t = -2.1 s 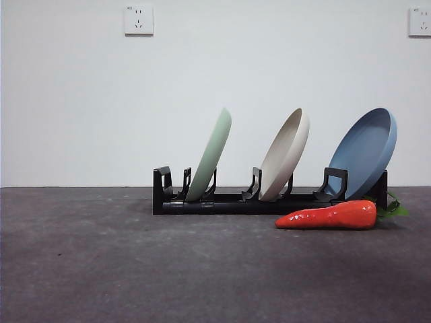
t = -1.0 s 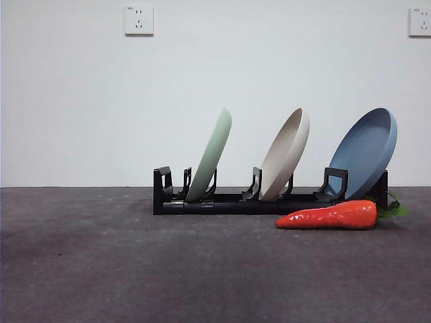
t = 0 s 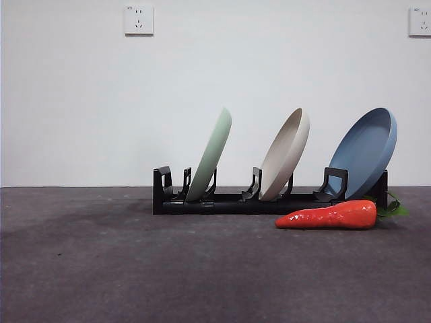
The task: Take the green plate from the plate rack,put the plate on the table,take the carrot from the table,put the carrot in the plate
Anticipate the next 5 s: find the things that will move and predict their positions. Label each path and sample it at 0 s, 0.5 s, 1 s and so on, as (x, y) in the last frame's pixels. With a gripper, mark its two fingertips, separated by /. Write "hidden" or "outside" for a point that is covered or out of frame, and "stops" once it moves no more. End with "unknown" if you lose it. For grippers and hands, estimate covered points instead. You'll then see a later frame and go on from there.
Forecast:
green plate: (209, 155) (209, 155) (209, 155) (209, 155) (211, 151) (189, 69) (158, 52) (183, 175) (192, 239) stops
left gripper: outside (185, 75)/(224, 58) (199, 132)/(236, 124) (214, 130)/(228, 128) (218, 129)/(229, 130) (200, 38)/(208, 39) (176, 19)/(181, 23) (196, 174)/(200, 184) (197, 249)/(207, 272) (192, 239)/(213, 276) outside

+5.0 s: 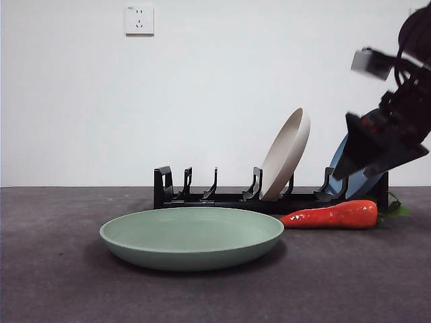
orange carrot with green leaves: (341, 215) (344, 211) (343, 213) (242, 148) (214, 210) (212, 227) stops
right gripper: (335, 178)/(366, 176) (335, 233)/(351, 224) (330, 226)/(345, 220) (224, 160)/(243, 156) (197, 225)/(218, 218) (195, 174)/(233, 180) (196, 105)/(251, 124) outside outside outside outside

